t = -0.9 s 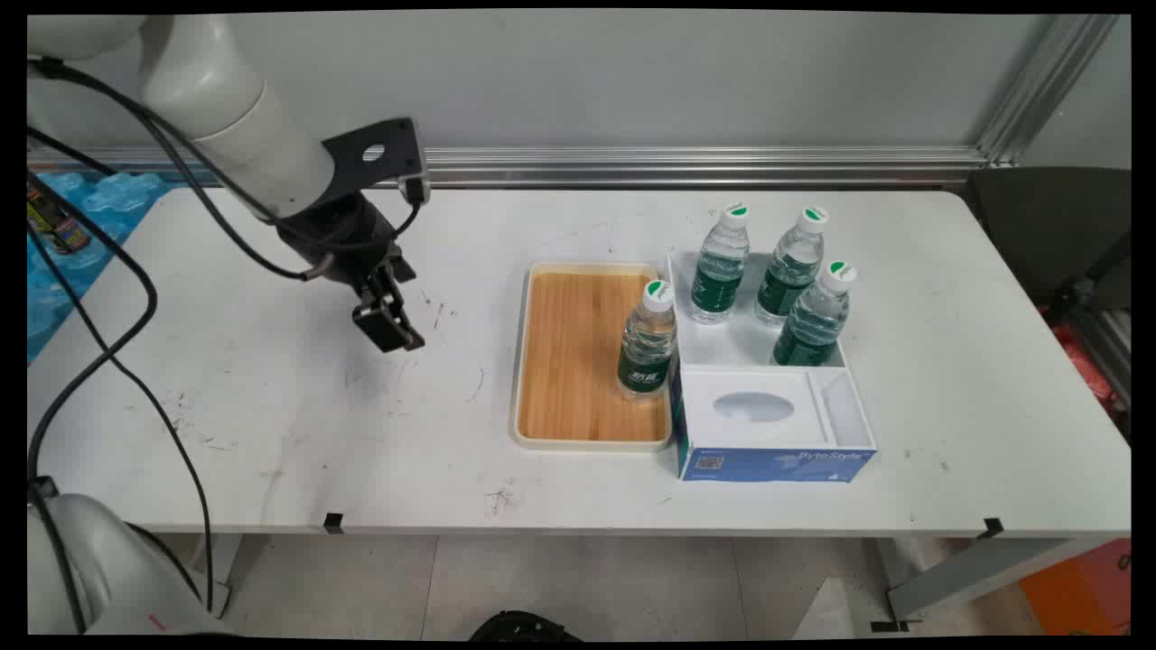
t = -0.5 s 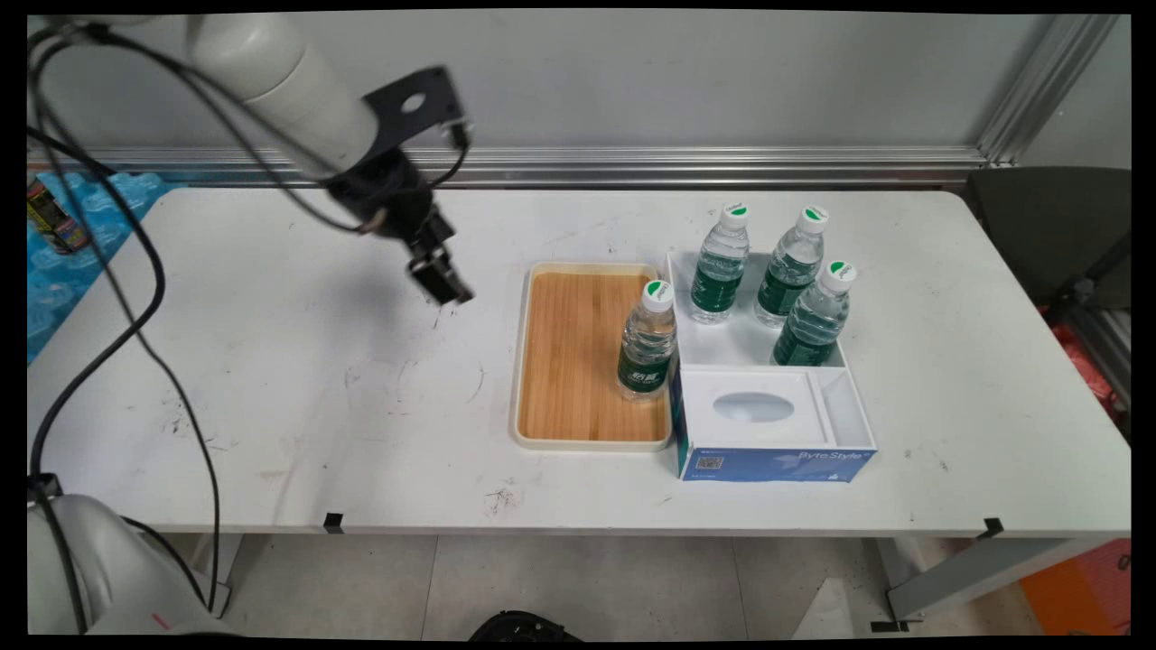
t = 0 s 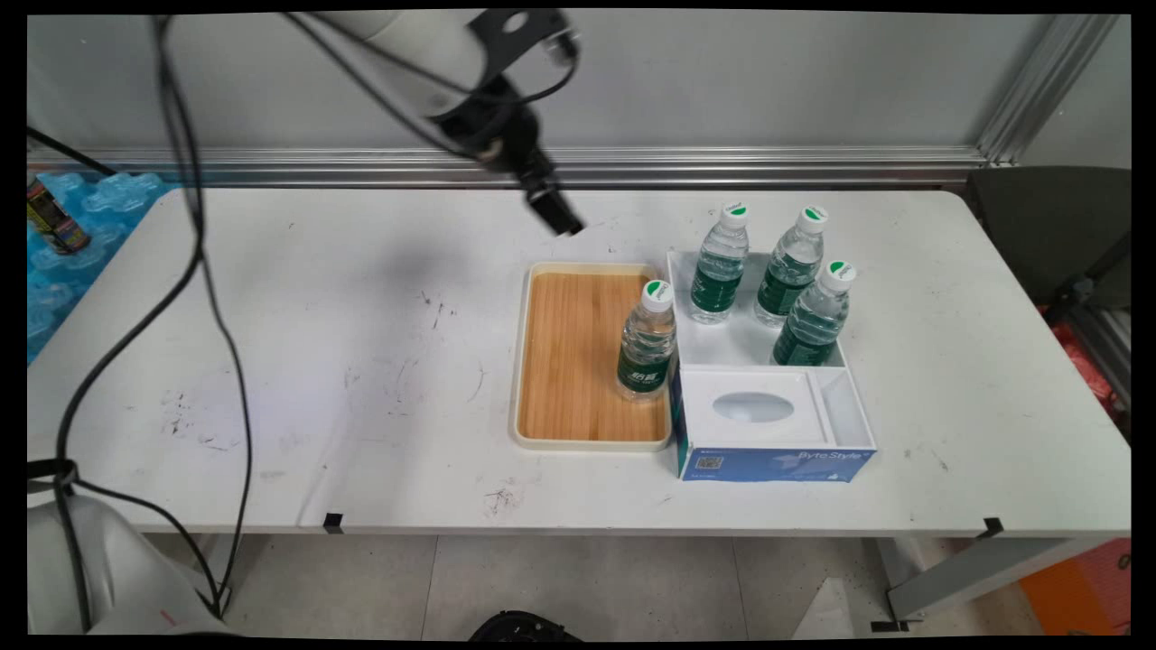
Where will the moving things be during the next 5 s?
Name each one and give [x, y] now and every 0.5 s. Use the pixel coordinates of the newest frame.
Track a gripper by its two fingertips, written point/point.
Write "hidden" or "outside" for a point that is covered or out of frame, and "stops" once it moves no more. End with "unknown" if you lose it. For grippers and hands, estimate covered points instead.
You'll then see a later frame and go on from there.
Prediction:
water bottle with green label: [719, 269] [719, 269] [719, 269] [719, 269] [719, 269] [717, 266] [718, 263] [725, 242] [708, 218] [661, 222] [613, 245]
black robot gripper: [573, 233]/[551, 168] [667, 222]/[649, 169] [718, 232]/[700, 182] [734, 252]/[717, 202] [738, 266]/[722, 215] [737, 271]/[727, 238] [737, 265]/[728, 235] [743, 243]/[733, 213] [728, 219]/[717, 189] [680, 225]/[671, 192] [627, 250]/[622, 214]

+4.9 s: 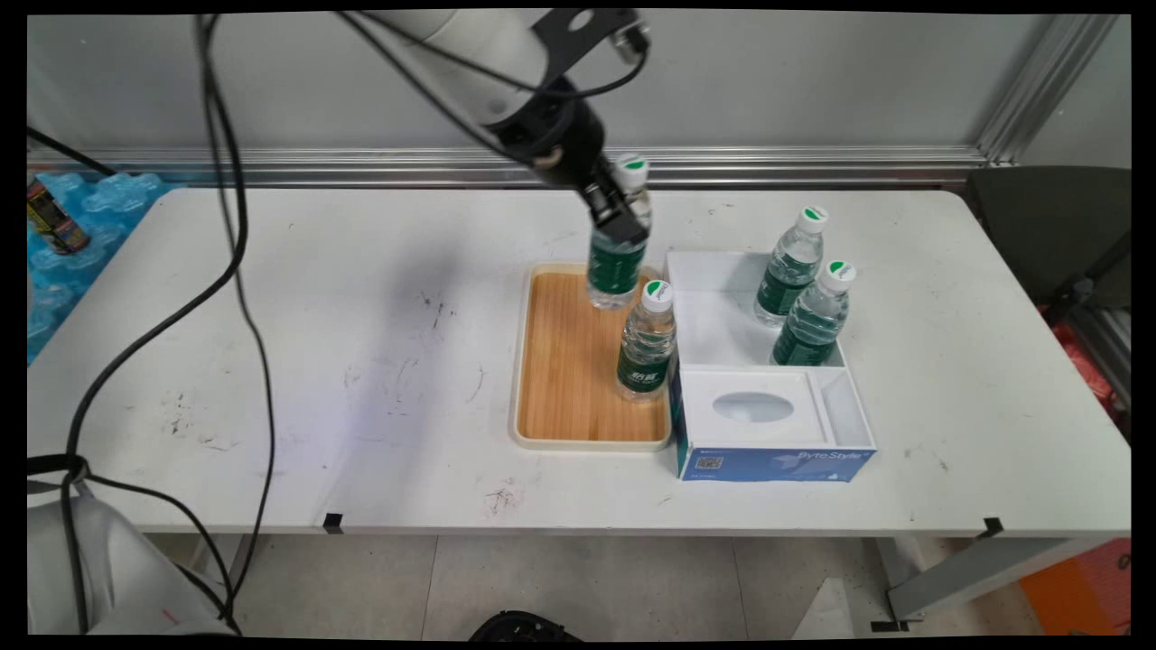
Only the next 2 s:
water bottle with green label: [620, 237] [595, 267] [571, 298] [570, 321] [569, 341]
black robot gripper: [634, 242]/[629, 206] [608, 273]/[605, 236] [582, 303]/[582, 265] [579, 328]/[579, 290] [576, 350]/[576, 311]

